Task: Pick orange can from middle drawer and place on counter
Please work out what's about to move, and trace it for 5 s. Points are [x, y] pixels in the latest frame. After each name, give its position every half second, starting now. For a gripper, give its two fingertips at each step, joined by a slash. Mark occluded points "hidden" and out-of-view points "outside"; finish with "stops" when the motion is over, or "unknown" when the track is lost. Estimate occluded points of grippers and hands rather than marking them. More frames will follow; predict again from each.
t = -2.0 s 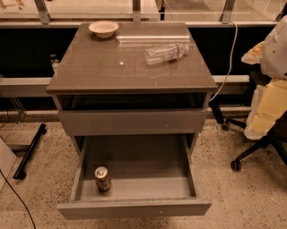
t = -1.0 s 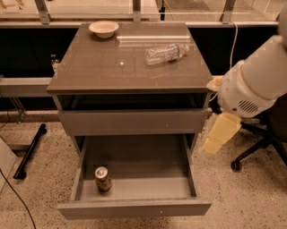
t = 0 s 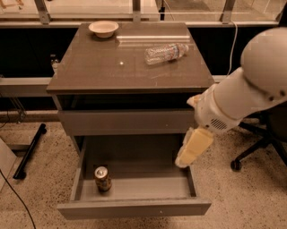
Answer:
white gripper with yellow fingers: [180, 165]/[188, 102] [160, 169]/[170, 112] [144, 173]/[154, 122] [139, 176]/[151, 129] [135, 179]/[148, 136] [126, 181]/[140, 142] [122, 183]/[136, 146] [117, 184]/[131, 149] [109, 182]/[124, 149] [102, 182]/[117, 150] [97, 185]/[113, 155]

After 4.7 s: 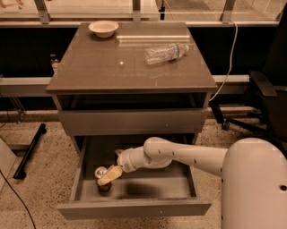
orange can: [103, 179] [103, 179] [103, 179] [104, 177] [106, 176] [117, 169] [131, 159] [150, 133] [168, 107] [178, 78] [181, 71]
white gripper with yellow fingers: [100, 183]/[115, 152] [96, 186]/[112, 157] [92, 185]/[104, 163] [94, 179]/[100, 166] [97, 177]/[102, 165] [108, 170]/[112, 157] [122, 161]/[127, 146] [139, 135]/[144, 119] [156, 108]/[161, 92] [164, 78]/[171, 60] [167, 71]/[176, 52]

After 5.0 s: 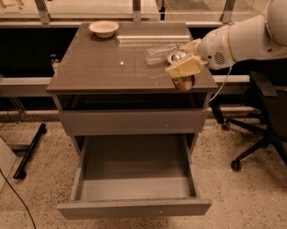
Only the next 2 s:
orange can: [181, 71] [177, 57] [174, 50] [174, 52] [175, 58]
white gripper with yellow fingers: [167, 71]/[176, 52] [163, 56]/[173, 39] [161, 47]/[171, 33] [163, 47]/[172, 35] [166, 50]/[173, 42]

